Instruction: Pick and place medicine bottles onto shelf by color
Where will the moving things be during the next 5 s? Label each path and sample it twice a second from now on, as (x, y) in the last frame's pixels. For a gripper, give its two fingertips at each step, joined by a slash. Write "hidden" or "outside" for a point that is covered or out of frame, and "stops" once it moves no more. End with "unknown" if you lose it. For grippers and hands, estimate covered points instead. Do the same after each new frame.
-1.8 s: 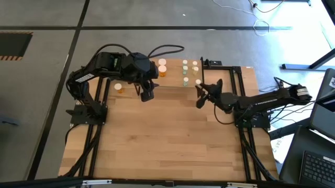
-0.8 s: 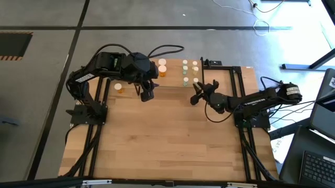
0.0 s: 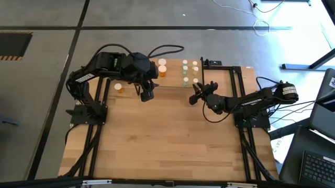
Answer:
robot's left gripper: (158, 78)/(159, 85) (158, 78)/(159, 85) (158, 78)/(159, 85) (158, 79)/(159, 85) (158, 79)/(159, 86) (158, 79)/(159, 86) (157, 80)/(158, 86) (157, 80)/(158, 86) (157, 80)/(158, 86) (157, 80)/(158, 86) (149, 81)/(151, 87)
robot's right gripper: (193, 84)/(196, 83) (193, 84)/(196, 83) (192, 85)/(197, 82) (192, 85)/(196, 83) (195, 85)/(199, 83) (197, 88)/(202, 85) (188, 98)/(191, 94) (188, 92)/(191, 88) (188, 89)/(192, 85) (190, 87)/(194, 84) (186, 91)/(189, 86)

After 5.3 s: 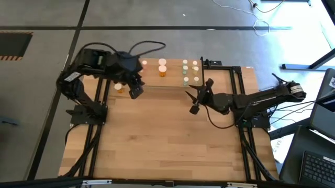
robot's left gripper: (143, 78)/(146, 84) (128, 81)/(132, 86) (119, 84)/(124, 87) (115, 88)/(120, 90) (116, 87)/(121, 89) (114, 85)/(120, 85) stops
robot's right gripper: (185, 91)/(189, 85) (192, 90)/(195, 84) (199, 95)/(200, 87) (204, 106)/(203, 98) (204, 105)/(203, 97) (203, 101)/(203, 94) (203, 99)/(203, 92) (204, 87)/(206, 80) stops

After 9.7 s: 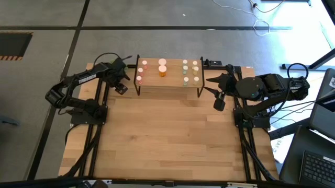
orange pill bottle with white cap: (120, 87) hidden (121, 96) (127, 103) (140, 107) (147, 106) (153, 104) (152, 105) (155, 104) stops
robot's left gripper: (116, 86)/(121, 90) (114, 91)/(118, 95) (118, 93)/(122, 98) (125, 97)/(127, 103) (136, 102)/(138, 108) (145, 102)/(146, 108) (149, 99)/(151, 106) (149, 100)/(151, 107) (151, 99)/(152, 106) stops
robot's right gripper: (204, 87)/(206, 80) (204, 87)/(206, 80) (204, 87)/(206, 80) (204, 87)/(206, 80) (201, 91)/(202, 84) (199, 100)/(199, 93) (187, 113)/(186, 106) (177, 112)/(177, 105) (168, 113)/(168, 104) (161, 109)/(162, 100) (160, 110)/(160, 101)

